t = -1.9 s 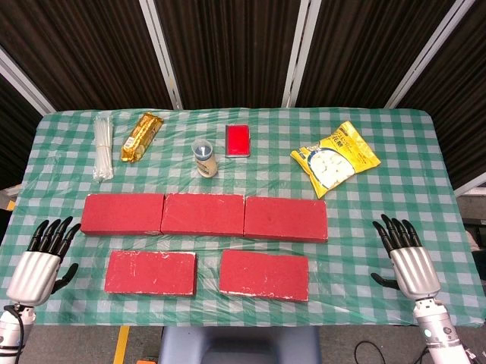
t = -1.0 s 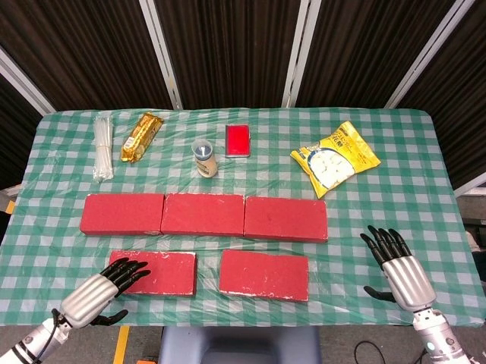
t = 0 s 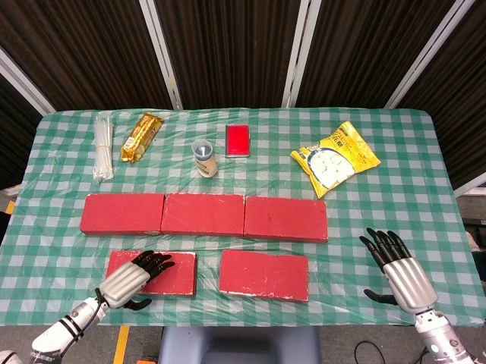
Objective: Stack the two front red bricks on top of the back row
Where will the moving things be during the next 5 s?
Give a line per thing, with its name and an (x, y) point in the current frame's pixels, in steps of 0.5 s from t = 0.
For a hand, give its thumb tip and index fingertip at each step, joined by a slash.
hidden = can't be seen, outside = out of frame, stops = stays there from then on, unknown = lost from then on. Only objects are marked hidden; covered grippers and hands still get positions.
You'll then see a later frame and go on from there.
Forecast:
red brick: (151, 273) (151, 272) (152, 272) (152, 271) (151, 268) (150, 266) (149, 267) (147, 266) (145, 255) (155, 228) (160, 206)
left robot hand: (151, 300)/(175, 263) (148, 294)/(170, 257) (146, 291)/(167, 255) (143, 290)/(165, 254) (142, 288)/(165, 251) (142, 286)/(165, 248) (141, 287)/(164, 248) (138, 287)/(162, 246) (137, 277)/(159, 235) (146, 250)/(168, 209) (154, 226)/(173, 187)
right robot hand: (364, 290)/(360, 237) (364, 290)/(360, 237) (363, 290)/(359, 237) (363, 290)/(358, 237) (364, 290)/(359, 237) (364, 290)/(359, 237) (363, 291)/(358, 237) (363, 291)/(358, 238) (362, 291)/(357, 237) (367, 286)/(364, 232) (371, 278)/(371, 225)

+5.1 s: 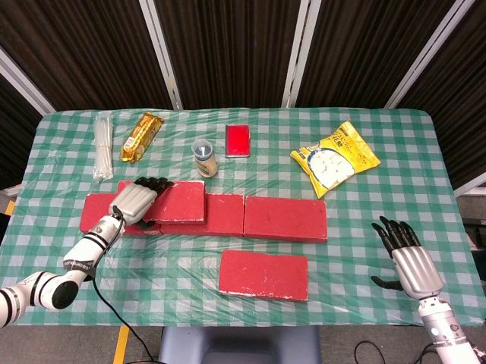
left robot hand: (155, 222)/(174, 184) (159, 225)/(178, 188) (158, 228)/(177, 191) (156, 229)/(175, 191) (159, 228)/(177, 190) (159, 229)/(176, 191) (160, 229)/(179, 190) (136, 244)/(153, 202) (105, 275)/(115, 233) (109, 278)/(118, 235) (105, 275)/(113, 231)
right robot hand: (371, 277)/(372, 224) (371, 277)/(371, 224) (371, 278)/(372, 224) (371, 278)/(371, 224) (371, 278)/(371, 224) (370, 278)/(371, 224) (370, 278)/(371, 224) (349, 287)/(345, 234) (307, 309)/(293, 255) (280, 303)/(270, 251) (272, 301)/(262, 251)

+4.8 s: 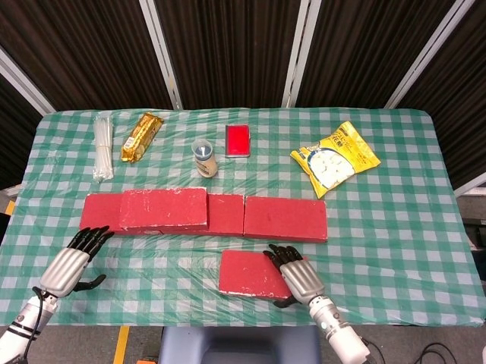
red brick: (264, 275) (264, 275) (261, 274) (258, 251) (263, 206) (260, 199) (260, 206) (261, 208) (258, 211) stops
left robot hand: (106, 275)/(114, 232) (104, 274)/(112, 231) (103, 275)/(111, 231) (96, 270)/(102, 227) (92, 266)/(97, 224) (87, 262)/(91, 220) (87, 262)/(91, 220) (89, 264)/(93, 221) stops
right robot hand: (273, 303)/(264, 252) (269, 300)/(259, 249) (266, 297)/(260, 249) (268, 277)/(257, 225) (273, 231)/(263, 181) (267, 219)/(256, 175) (266, 225)/(254, 182) (267, 229)/(255, 185) (263, 232)/(253, 188) (260, 233)/(251, 189) (259, 232)/(250, 188)

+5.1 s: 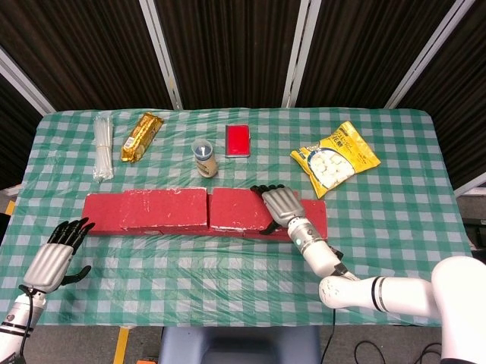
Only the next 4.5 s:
right robot hand: (259, 232)/(250, 188) (259, 233)/(251, 189) (259, 234)/(251, 187) (261, 235)/(252, 188) (261, 234)/(255, 186) (289, 231)/(284, 179) (309, 243)/(303, 196) (313, 255)/(307, 215) (301, 258)/(295, 217) (297, 259)/(290, 218)

